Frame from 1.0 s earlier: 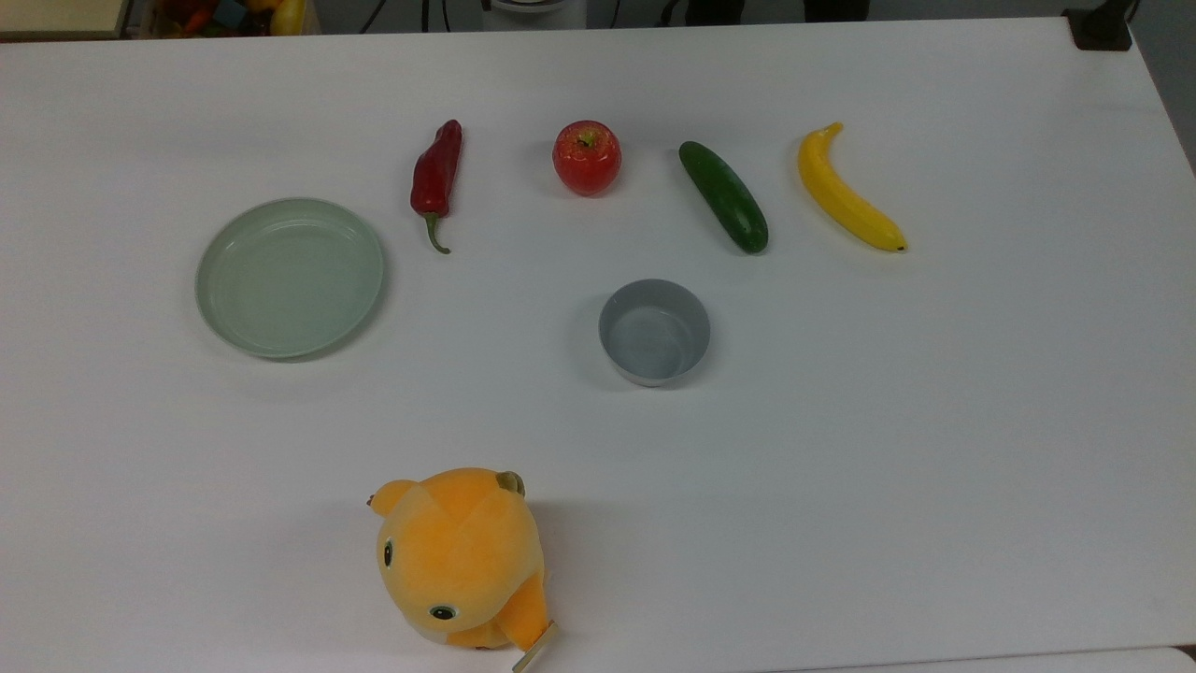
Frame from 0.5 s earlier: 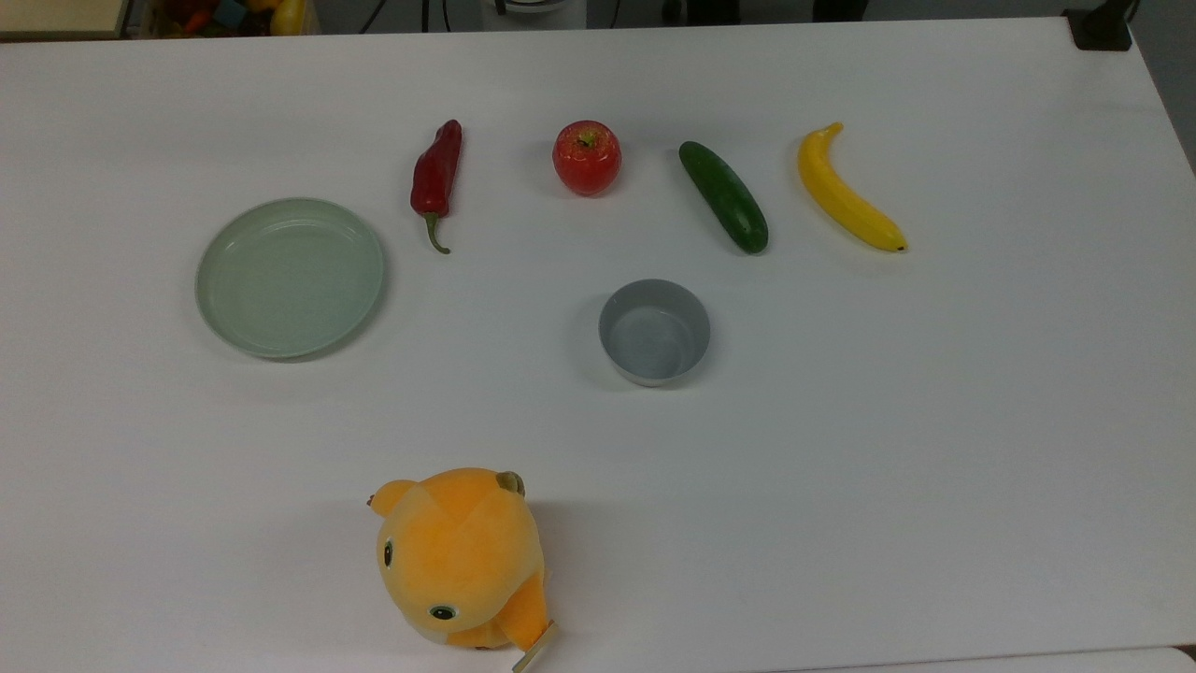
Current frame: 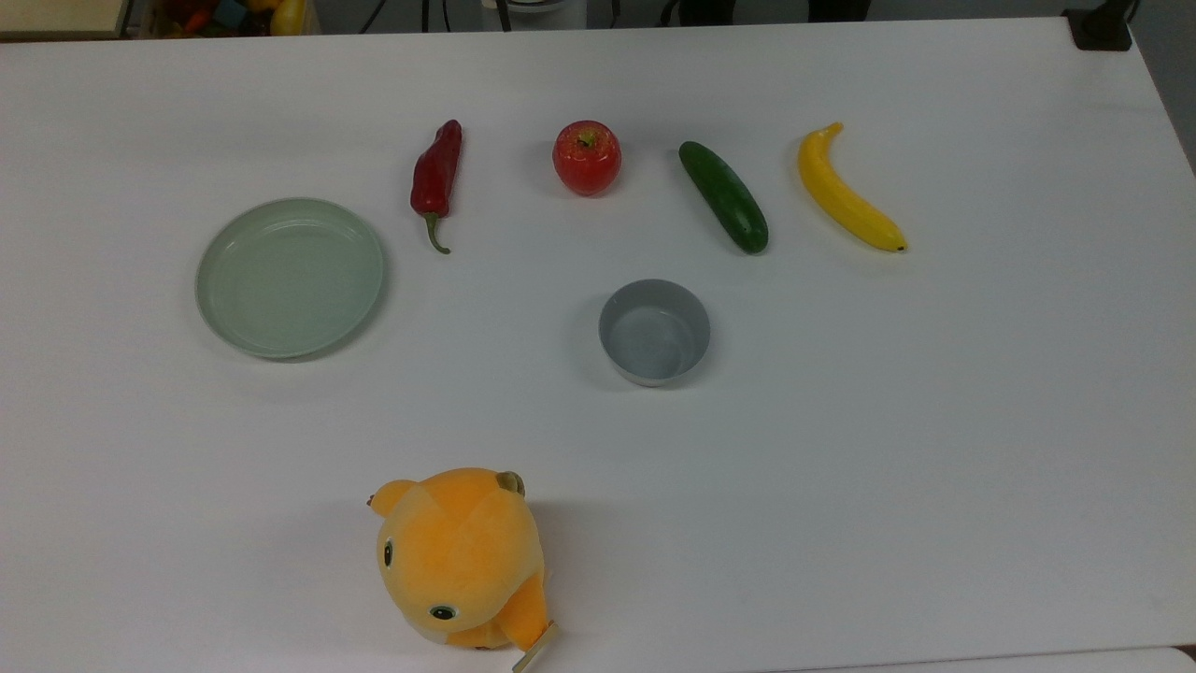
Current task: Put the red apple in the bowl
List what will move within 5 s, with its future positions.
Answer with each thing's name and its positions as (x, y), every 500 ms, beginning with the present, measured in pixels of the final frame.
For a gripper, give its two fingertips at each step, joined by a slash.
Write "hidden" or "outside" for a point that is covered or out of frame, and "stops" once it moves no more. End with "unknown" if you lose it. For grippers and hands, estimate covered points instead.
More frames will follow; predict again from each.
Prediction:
red apple: (587, 159) (587, 159) (587, 159) (587, 159) (587, 159) (587, 159) (590, 157) (593, 150) (589, 160) (577, 224) (595, 301)
gripper: (510, 25)/(608, 11) (507, 54)/(597, 43) (512, 65)/(596, 55) (525, 111)/(603, 100) (531, 142)/(607, 131) (554, 166)/(627, 158) (560, 170)/(628, 163) (565, 163)/(627, 156) (559, 165)/(627, 159) (538, 231)/(614, 227) (558, 314)/(631, 314)

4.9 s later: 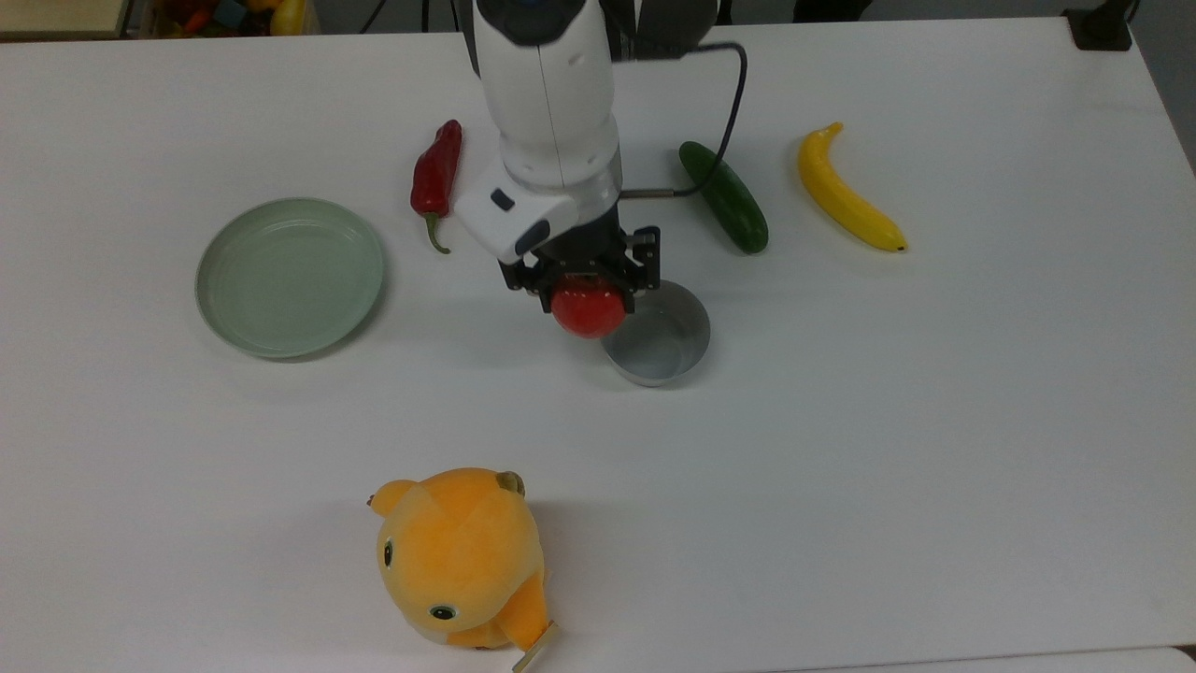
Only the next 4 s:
red apple: (587, 299) (629, 310) (647, 325) (653, 333) stops
gripper: (552, 304)/(627, 304) (593, 317)/(666, 315) (616, 330)/(688, 327) (617, 337)/(702, 335) (622, 327)/(709, 324) (583, 156)/(682, 155) outside (425, 6)/(530, 11) (435, 40)/(541, 37)

